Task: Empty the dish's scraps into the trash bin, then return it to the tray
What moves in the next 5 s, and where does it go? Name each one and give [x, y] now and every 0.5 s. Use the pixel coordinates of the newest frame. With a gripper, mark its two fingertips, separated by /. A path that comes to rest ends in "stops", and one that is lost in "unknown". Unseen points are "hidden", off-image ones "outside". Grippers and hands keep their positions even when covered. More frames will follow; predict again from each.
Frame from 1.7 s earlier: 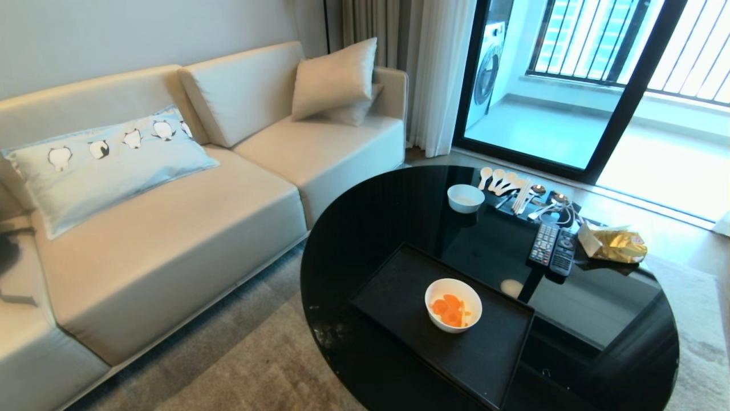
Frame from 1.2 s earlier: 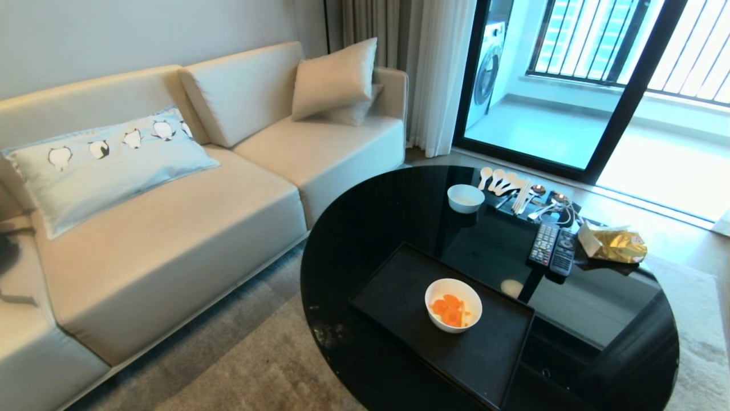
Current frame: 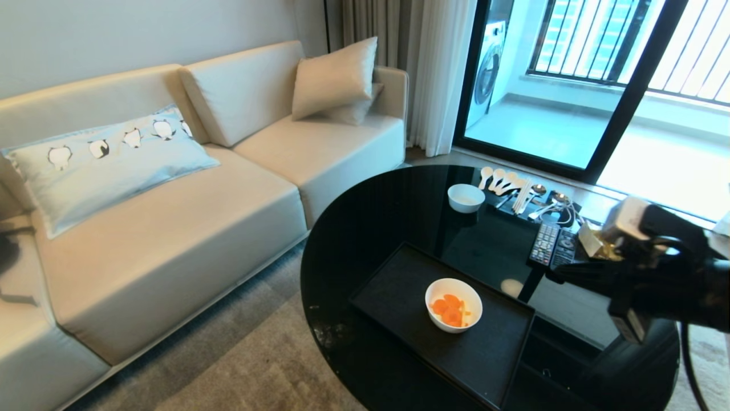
robot's right gripper: [554, 271]/[555, 270] [484, 257]/[485, 256] [491, 275]/[492, 274] [495, 297]/[508, 287] [461, 315]/[496, 301] [443, 316]/[487, 306] [446, 299]/[492, 294] [462, 295]/[510, 293] [465, 302]/[512, 301] [464, 307]/[511, 307] [475, 312]/[498, 312]

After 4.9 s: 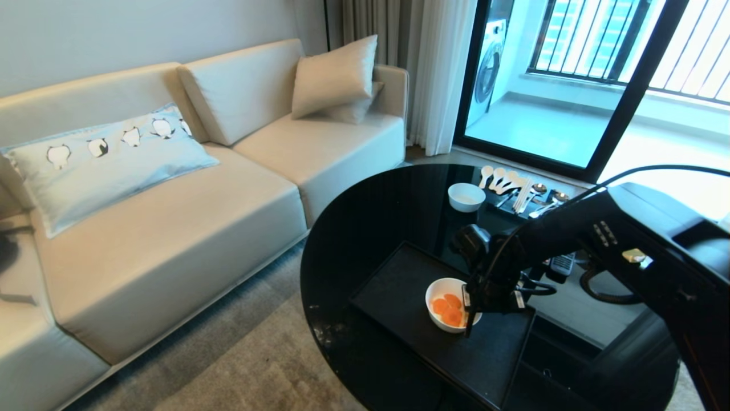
white bowl: [454, 306] [461, 307] [462, 308] [479, 318] [506, 315] [546, 331] [586, 347] [619, 360] [621, 364] [623, 368] [625, 370]
orange carrot slices: [449, 309] [455, 312] [456, 314] [475, 325] [502, 321] [540, 337] [578, 353] [608, 366] [610, 370] [612, 374] [614, 376]
pale yellow vegetable strips: [461, 313] [467, 315] [468, 316] [487, 328] [516, 325] [556, 344] [595, 363] [628, 379] [629, 382] [631, 386] [633, 389]
robot's right gripper: [472, 311]/[502, 311] [484, 315]/[486, 315] [486, 318]/[489, 318] [506, 322]/[508, 322] [536, 320]/[538, 320] [588, 342]/[591, 343] [651, 371]/[653, 372] [658, 384]/[661, 386] [660, 386]/[663, 388] [661, 391]/[664, 393] [665, 396]/[668, 398]

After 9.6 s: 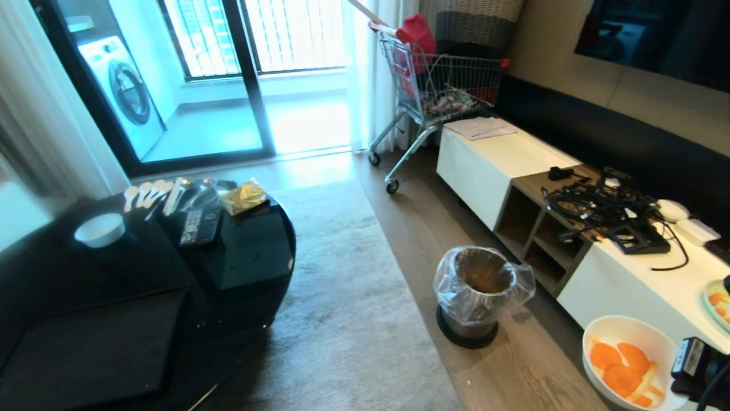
white bowl: [634, 363] [637, 364] [635, 364] [633, 364] [634, 365] [628, 364] [623, 362] [621, 362] [620, 363] [620, 358] [613, 330]
orange carrot slices: [620, 369] [624, 369] [622, 369] [619, 369] [620, 371] [614, 369] [609, 366] [607, 366] [607, 366] [605, 361] [598, 333]
pale yellow vegetable strips: [641, 381] [644, 382] [642, 382] [640, 382] [641, 384] [635, 381] [630, 378] [628, 377] [627, 377] [626, 373] [617, 346]
robot's right gripper: [673, 389]/[676, 391] [675, 389]/[678, 391] [674, 385]/[677, 387] [673, 385]/[676, 387] [674, 386]/[677, 388] [669, 386]/[672, 388] [659, 380]/[661, 381] [658, 380]/[661, 381] [658, 379]/[661, 381] [658, 375]/[660, 377] [646, 348]/[649, 350]

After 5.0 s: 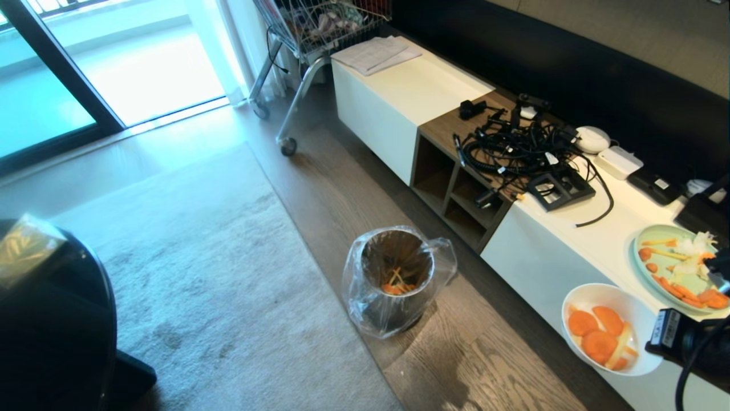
white bowl: [613, 330] [604, 321] [594, 312] [577, 291] [554, 263] [532, 235] [491, 219] [475, 196] [452, 183] [433, 171] [432, 156]
orange carrot slices: [598, 333] [589, 324] [580, 315] [562, 295] [540, 267] [517, 239] [481, 222] [468, 198] [446, 181] [429, 168] [427, 154]
pale yellow vegetable strips: [617, 346] [608, 336] [598, 327] [581, 305] [558, 275] [536, 246] [499, 227] [484, 199] [458, 178] [439, 166] [436, 152]
robot's right gripper: [646, 348]/[649, 350] [629, 328]/[632, 329] [624, 325]/[626, 326] [622, 325]/[625, 326] [617, 298]/[619, 299] [570, 241]/[572, 241] [522, 220]/[524, 220] [505, 188]/[507, 187] [481, 163]/[483, 161] [464, 146]/[466, 144] [463, 132]/[465, 130]

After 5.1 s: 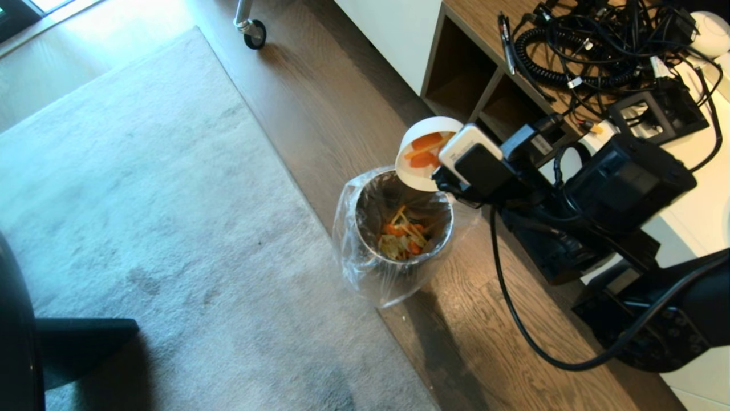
white bowl: [432, 154] [421, 154] [411, 154] [404, 148] [409, 125] [414, 101] [423, 63] [439, 41] [443, 9] [447, 0] [451, 0]
orange carrot slices: [427, 152] [418, 154] [409, 156] [397, 199] [398, 209] [401, 216] [403, 211] [403, 236] [403, 242] stops
pale yellow vegetable strips: [436, 150] [428, 150] [421, 151] [409, 150] [411, 129] [414, 108] [418, 76] [431, 52] [430, 14] [437, 136] [418, 211]
robot's right gripper: [463, 131]/[465, 129] [456, 132]/[457, 130] [435, 132]/[437, 129] [427, 123]/[428, 121] [430, 108]/[432, 106] [444, 70]/[446, 66] [458, 26]/[461, 22] outside outside outside outside

